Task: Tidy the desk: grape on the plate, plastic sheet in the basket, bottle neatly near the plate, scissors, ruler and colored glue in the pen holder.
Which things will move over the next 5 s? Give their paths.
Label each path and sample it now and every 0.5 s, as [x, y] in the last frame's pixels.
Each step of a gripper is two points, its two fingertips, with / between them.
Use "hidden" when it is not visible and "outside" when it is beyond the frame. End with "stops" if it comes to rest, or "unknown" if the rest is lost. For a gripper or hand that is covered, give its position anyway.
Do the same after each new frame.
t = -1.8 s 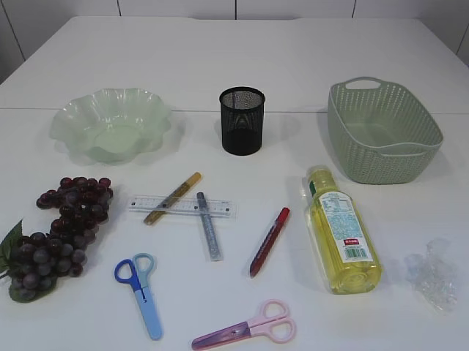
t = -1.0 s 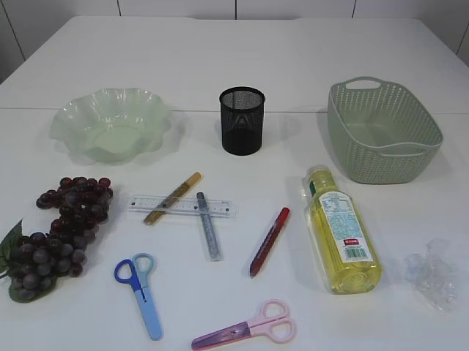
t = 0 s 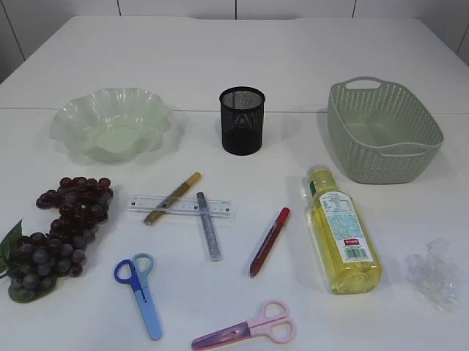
bunch of dark purple grapes: [59, 237] [59, 237] [59, 237] [59, 237] [59, 237] [59, 237] [59, 237] [59, 237] [58, 232] [56, 225] [53, 197]
robot's left gripper: outside outside outside/[7, 166] [43, 194]/[82, 200] [57, 213]/[94, 220] [62, 224]/[98, 231] [62, 222]/[94, 229] [65, 224]/[97, 232] [72, 225]/[92, 229] [63, 229]/[75, 232] [67, 184]/[79, 185]
robot's right gripper: outside [403, 146]/outside outside outside outside outside outside outside outside outside outside

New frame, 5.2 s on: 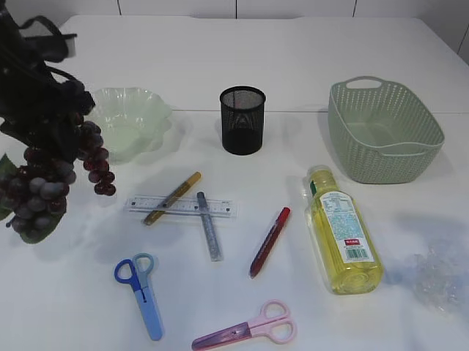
bunch of dark purple grapes: [51, 175] [36, 123] [62, 100] [87, 76] [96, 90] [103, 114] [114, 118] stops
robot's left gripper: [61, 158]/[74, 158] [36, 97]/[49, 99] outside/[64, 0] [96, 42]/[107, 44] [95, 67]/[106, 68] [99, 89]/[117, 89] [95, 89]/[125, 89] [83, 74]/[116, 72] [66, 58]/[101, 57] [24, 37]/[64, 34] outside/[12, 70]
robot's right gripper: outside outside outside outside outside outside outside outside outside outside [463, 242]/outside

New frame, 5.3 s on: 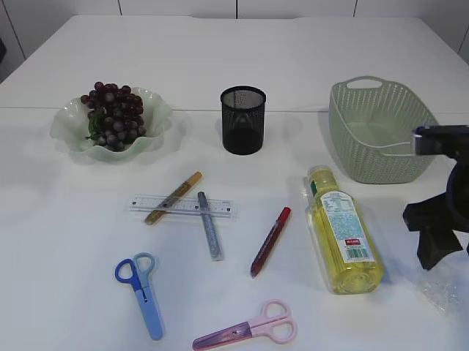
crumpled clear plastic sheet: [435, 276] [435, 278] [435, 282] [435, 286] [449, 300] [455, 212] [427, 107] [415, 78] [401, 104] [373, 140] [378, 139]
robot's left gripper: outside/[1, 56] outside outside outside outside stops
robot's right gripper: [428, 262]/outside [421, 255]/[463, 250] [417, 276]/[457, 271] [417, 281]/[449, 277] [433, 284]/[439, 284] [453, 220]/[460, 220] [419, 68]/[425, 67] [406, 45]/[412, 45] [399, 86]/[408, 86] [381, 92]/[414, 93] [380, 50]/[415, 54]

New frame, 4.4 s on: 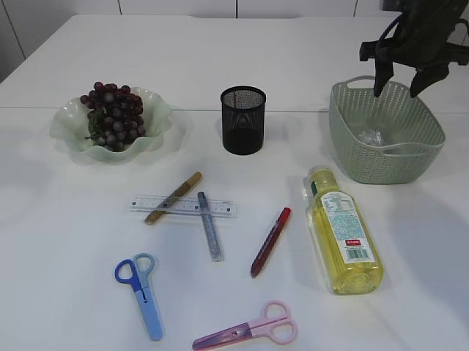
robot's right gripper: [382, 92]/[415, 93] [379, 58]/[414, 61] [397, 53]/[439, 60] [351, 129]/[404, 133] [329, 182]/[381, 184] [342, 217]/[393, 218] [326, 236]/[380, 236] [328, 250]/[379, 246] [325, 262]/[373, 258] [324, 264]/[371, 260] [324, 264]/[370, 260]

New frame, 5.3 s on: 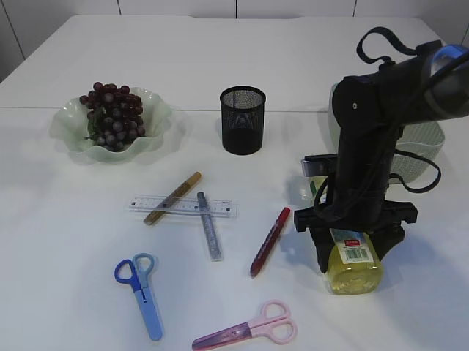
bottle of yellow liquid: [342, 232] [342, 230] [343, 230] [354, 230] [356, 199] [303, 157] [249, 115] [224, 76] [220, 64] [222, 59] [222, 60]
robot's left gripper: outside outside outside outside outside outside outside outside outside/[18, 50] outside/[28, 95] outside
robot's right gripper: [324, 268]/[369, 264] [328, 266]/[364, 263] [331, 269]/[366, 264] [342, 270]/[376, 263] [349, 250]/[383, 239] [322, 212]/[353, 200] [225, 186]/[246, 171] [198, 147]/[215, 128] [197, 144]/[212, 114] [198, 138]/[215, 109] [198, 138]/[215, 109]

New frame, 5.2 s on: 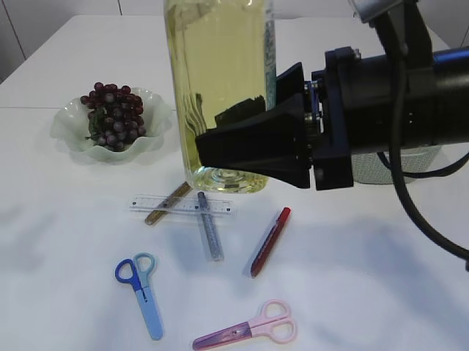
bottle of yellow liquid: [222, 61] [222, 82] [221, 102] [221, 111] [219, 104] [217, 96] [217, 89] [219, 81] [220, 76] [220, 79] [220, 82]
robot's left gripper: outside outside/[27, 134] [67, 139]/[97, 135] [122, 126]/[106, 160] [131, 93]/[134, 113] [178, 92]/[186, 103] [210, 68]/[213, 78] [238, 55]/[236, 59] [240, 49]/[239, 51] [248, 52]/[251, 51] [250, 52]/[252, 51]
robot's right gripper: [199, 141]/[215, 111] [205, 165]/[219, 134] [206, 177]/[219, 147] [205, 204]/[212, 168] [195, 177]/[204, 147] [194, 174]/[204, 145] [194, 171]/[204, 143] [195, 161]/[207, 136] stops

